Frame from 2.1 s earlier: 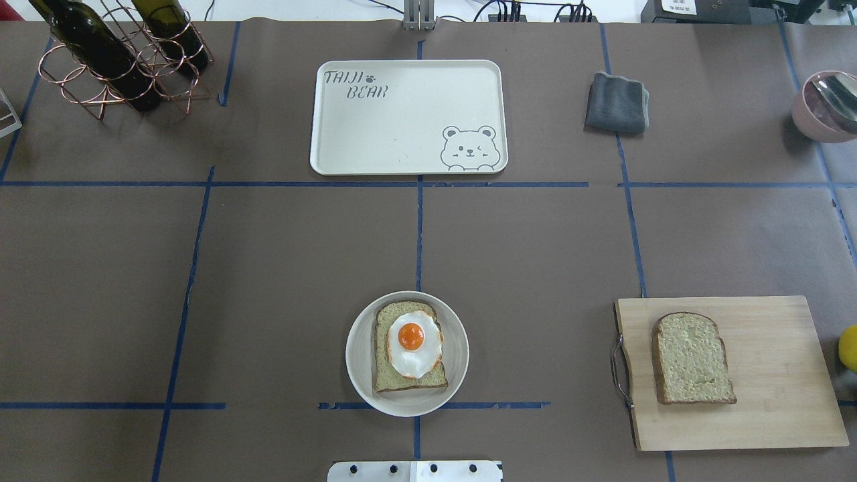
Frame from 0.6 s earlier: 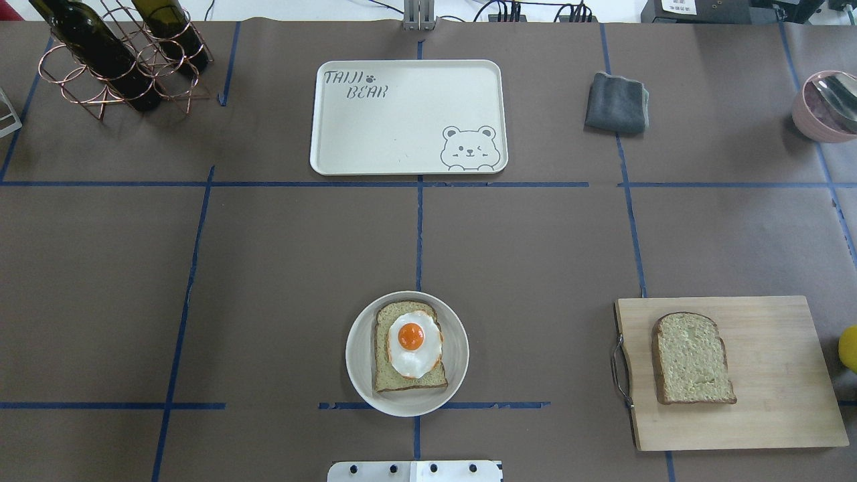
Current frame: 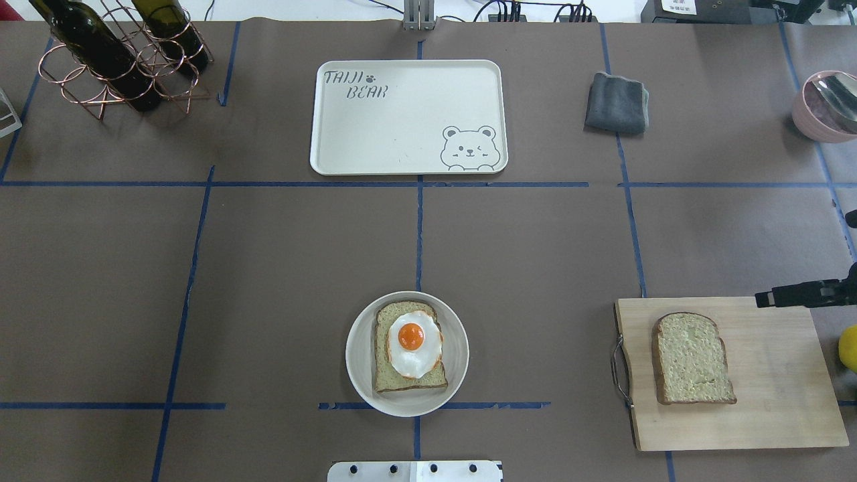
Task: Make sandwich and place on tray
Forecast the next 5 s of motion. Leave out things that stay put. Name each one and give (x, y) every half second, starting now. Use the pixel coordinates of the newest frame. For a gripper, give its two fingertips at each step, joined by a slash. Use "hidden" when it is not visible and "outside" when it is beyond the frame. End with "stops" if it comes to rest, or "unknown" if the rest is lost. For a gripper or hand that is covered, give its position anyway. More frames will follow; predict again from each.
plain bread slice: (692, 359) (692, 359) (692, 359) (692, 359) (691, 359) (683, 363) (631, 353) (537, 328) (460, 314) (426, 333) (405, 346)
robot's right gripper: (758, 301)/(800, 299) (709, 339)/(750, 339) (707, 347)/(730, 347) (706, 353)/(725, 352) (712, 354)/(715, 353) (708, 354)/(710, 353) (685, 347)/(687, 347) (590, 313)/(592, 313) (471, 299)/(474, 299) (431, 322)/(434, 322) (432, 332)/(434, 332)

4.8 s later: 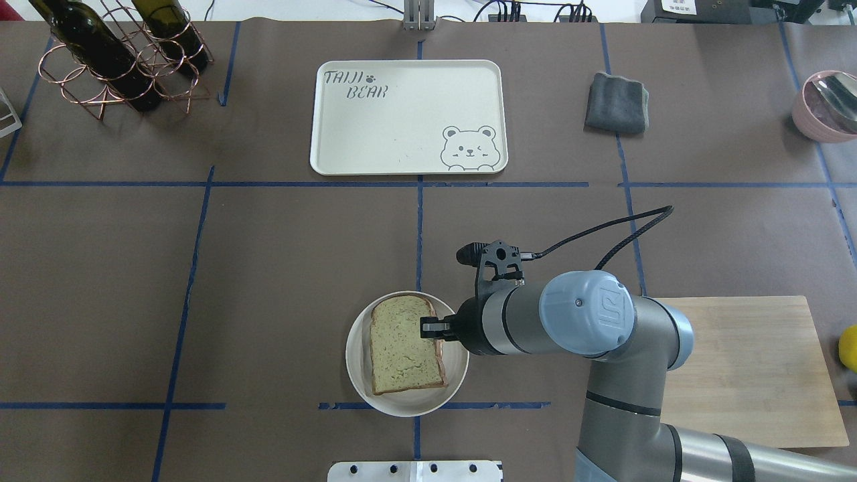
robot's left gripper: outside outside outside outside outside outside outside/(39, 166) (165, 224)/(209, 226) (266, 304)/(314, 297) (318, 335)/(361, 328) (338, 345)/(370, 340)
robot's right gripper: (431, 331)/(434, 331) (432, 332)/(436, 332) (433, 312)/(472, 313) (507, 247)/(556, 245) (637, 197)/(683, 183) (832, 206)/outside outside outside stops

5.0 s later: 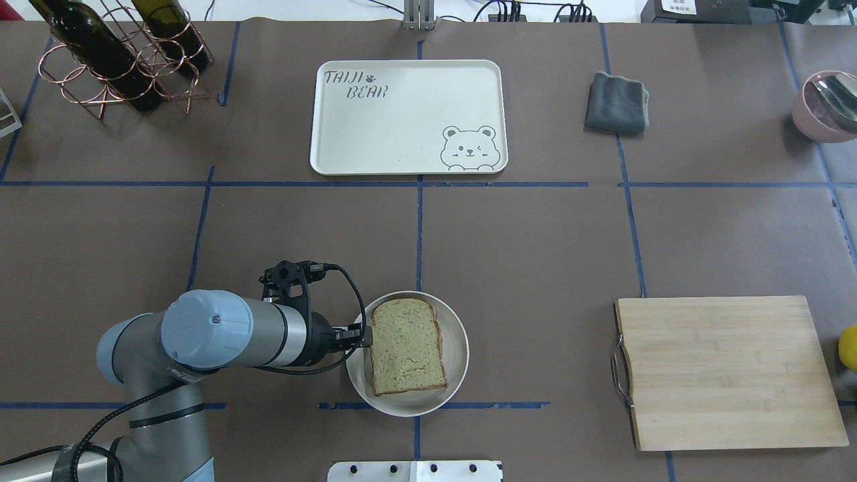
plain bread slice: (407, 347) (408, 346) (412, 341) (420, 328) (418, 263) (414, 196) (421, 137) (422, 99) (412, 96) stops
round white plate: (407, 353) (408, 353) (412, 347) (420, 335) (416, 270) (411, 202) (416, 146) (417, 108) (408, 103) stops
robot's left gripper: (337, 344)/(369, 339) (345, 349)/(369, 346) (355, 349)/(357, 348) (362, 335)/(364, 335) (350, 274)/(352, 274) (350, 202)/(352, 202) (365, 135)/(366, 135) (362, 104)/(364, 103) (354, 105)/(355, 104) (354, 104)/(356, 104) (343, 99)/(375, 92)

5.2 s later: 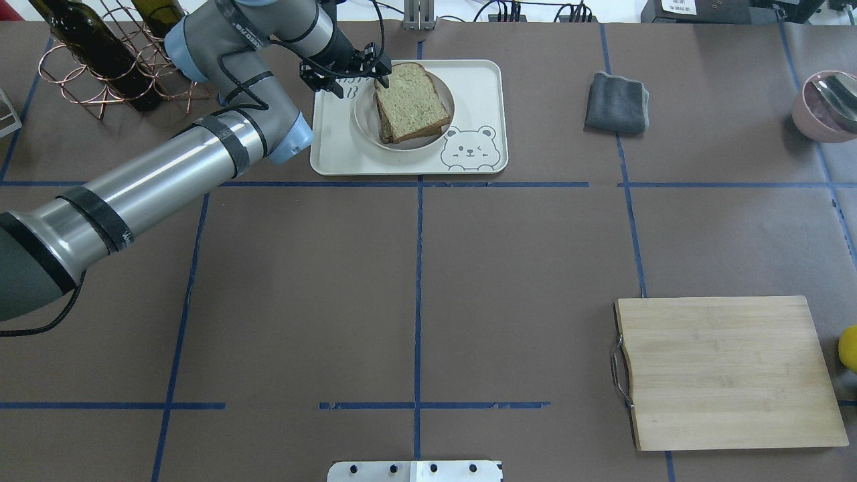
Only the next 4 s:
robot's left gripper: (344, 92)/(385, 83) (319, 90)/(363, 84) (192, 80)/(242, 88) outside/(51, 89) outside outside outside outside outside

